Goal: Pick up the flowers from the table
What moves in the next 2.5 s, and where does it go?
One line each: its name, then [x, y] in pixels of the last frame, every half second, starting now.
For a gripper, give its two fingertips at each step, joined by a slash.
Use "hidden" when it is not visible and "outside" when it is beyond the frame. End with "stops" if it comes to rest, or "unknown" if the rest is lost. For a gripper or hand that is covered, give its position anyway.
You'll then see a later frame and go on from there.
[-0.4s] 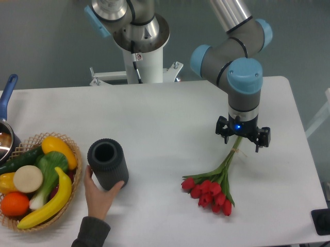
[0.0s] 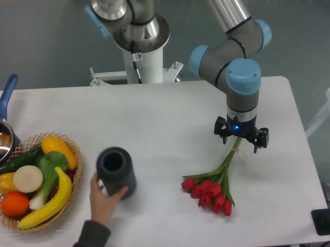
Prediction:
dark gray ribbed vase: [117, 173] [128, 189] [134, 197] stops
gripper: [256, 150]/[228, 142] [247, 154]/[219, 145] [233, 165]/[208, 154] [233, 174]/[208, 163] [223, 171]/[223, 171] [232, 163]/[232, 163]

